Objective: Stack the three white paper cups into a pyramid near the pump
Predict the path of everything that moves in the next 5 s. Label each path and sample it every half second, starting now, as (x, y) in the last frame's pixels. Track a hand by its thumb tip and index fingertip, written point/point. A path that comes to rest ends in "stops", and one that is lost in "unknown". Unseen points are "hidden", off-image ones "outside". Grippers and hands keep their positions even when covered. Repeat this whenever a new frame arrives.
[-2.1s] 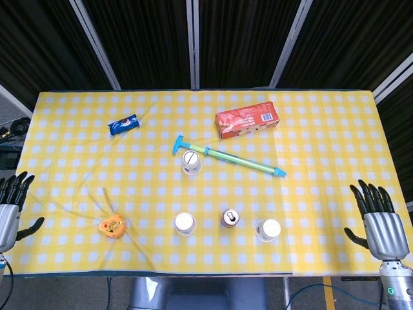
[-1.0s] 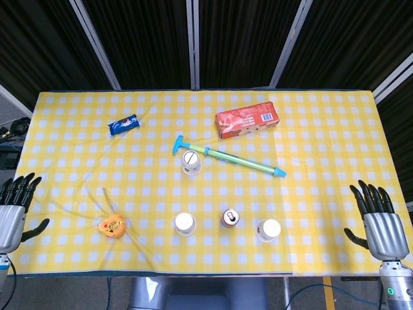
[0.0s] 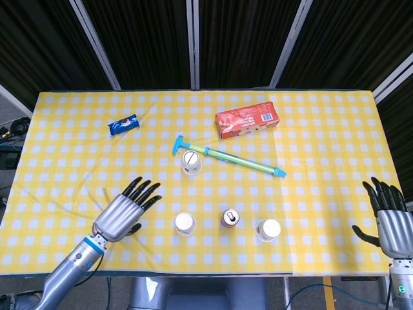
white paper cup: (185, 223) (185, 223) (185, 223) (185, 223) (188, 223) (199, 208) (212, 190) (219, 175) (217, 166) (213, 163) (212, 162)
left robot hand: (141, 225)/(161, 197) (167, 231)/(189, 207) (177, 229)/(196, 209) (179, 230)/(199, 211) (181, 228)/(198, 210) (191, 212)/(208, 194) (204, 193)/(221, 175) (211, 178)/(229, 159) (209, 169)/(228, 151) (207, 169)/(225, 144) (206, 171)/(225, 138)
right robot hand: (353, 226)/(363, 182) (361, 224)/(376, 180) (365, 224)/(381, 179) (366, 223)/(385, 179) (366, 223)/(384, 179) (367, 223)/(385, 179) (366, 223)/(382, 179) (363, 224)/(377, 180) stops

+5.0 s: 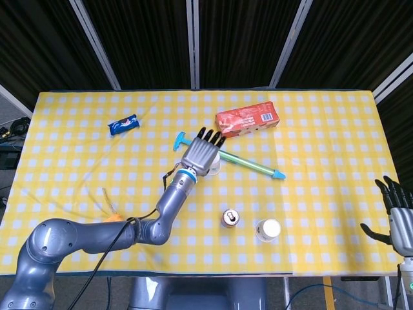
white paper cup: (268, 230) (268, 230) (268, 230) (268, 230) (268, 230) (268, 230) (267, 229) (267, 221) (260, 187) (225, 167) (207, 158)
left robot hand: (206, 171)/(225, 138) (181, 167)/(197, 129) (107, 193)/(111, 154) (70, 215)/(66, 176) (67, 218)/(63, 179) (68, 219)/(64, 180) (68, 219)/(64, 180) (66, 218)/(62, 179) (62, 215)/(56, 175) (59, 212)/(52, 172) (60, 212)/(54, 172)
right robot hand: (361, 224)/(376, 180) (363, 225)/(379, 181) (359, 224)/(372, 181) (326, 233)/(328, 196) (288, 245)/(279, 214) (276, 243)/(268, 215) (274, 239)/(269, 215) (273, 230)/(268, 207) (267, 197)/(263, 174) (231, 176)/(227, 153) (212, 165)/(207, 143)

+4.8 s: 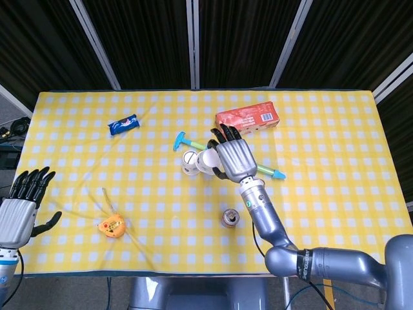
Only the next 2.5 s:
right robot hand: (214, 168)/(208, 145) (210, 161)/(205, 139) (210, 162)/(206, 140) (211, 163)/(205, 139) (219, 166)/(210, 133) (244, 172)/(236, 136)

